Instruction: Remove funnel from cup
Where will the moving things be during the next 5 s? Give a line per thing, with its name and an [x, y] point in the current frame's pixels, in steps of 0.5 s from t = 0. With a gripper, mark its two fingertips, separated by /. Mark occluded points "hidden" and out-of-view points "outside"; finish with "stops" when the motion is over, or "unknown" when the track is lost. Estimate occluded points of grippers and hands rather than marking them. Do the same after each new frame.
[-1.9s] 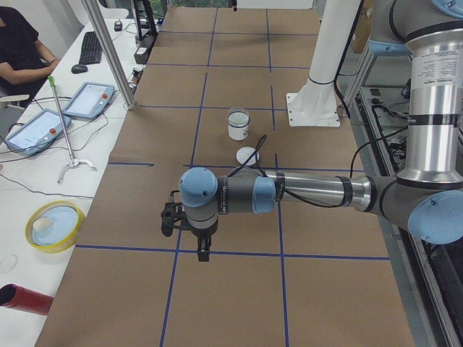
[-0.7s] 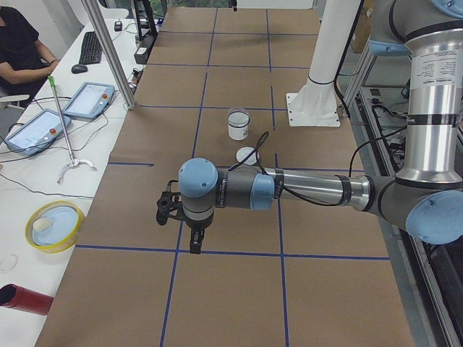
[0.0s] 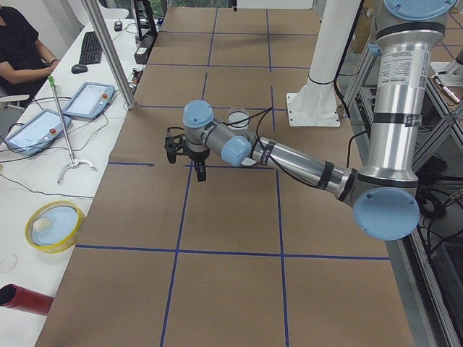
clear glass funnel: [238, 118] [238, 118] [238, 118] [238, 118] [238, 118] [238, 116] [232, 115] [211, 119] [191, 123] [179, 128] [179, 135]
robot's left gripper: [200, 182]/[197, 161] [210, 130]/[200, 116] [225, 112]/[213, 101] [234, 113]/[222, 104] [235, 117]/[224, 110] [232, 115]/[228, 113] [229, 105]/[229, 104] [210, 92]/[210, 91] [182, 103]/[182, 103] [173, 119]/[172, 119] [172, 124]/[172, 123]

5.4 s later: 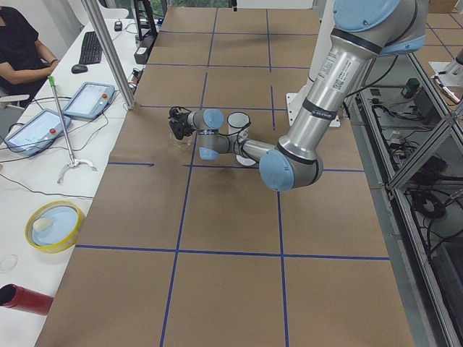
white round lid: [247, 156] [247, 156] [247, 156] [247, 156] [247, 156] [247, 156] [246, 153] [242, 142] [238, 132] [238, 125] [237, 118]
robot's left gripper: [175, 127]/[171, 120] [186, 137]/[177, 121] [203, 144]/[194, 130] [237, 155]/[227, 142] [255, 154]/[244, 144] [255, 156]/[245, 146] [253, 157]/[246, 151] [248, 149]/[243, 144] [242, 130]/[237, 126] [238, 115]/[233, 111] [240, 115]/[235, 112]

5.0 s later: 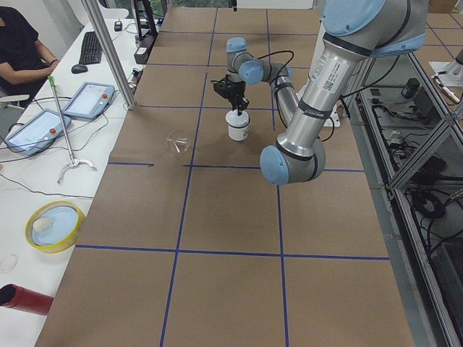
robot's left gripper: [240, 115]/[235, 112] [243, 115]/[239, 112] [243, 115]/[239, 112] [243, 115]/[238, 112] [242, 116]/[238, 112] [243, 117]/[237, 112] [243, 117]/[233, 107] [216, 129]/[213, 114] [191, 174]/[196, 155] [183, 239]/[193, 214] [189, 251]/[198, 224]

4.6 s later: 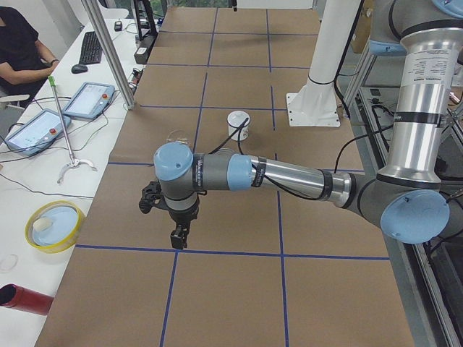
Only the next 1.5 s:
robot's left gripper: [184, 244]/[194, 218] [189, 251]/[198, 224] [183, 255]/[194, 228] [181, 259]/[192, 232]

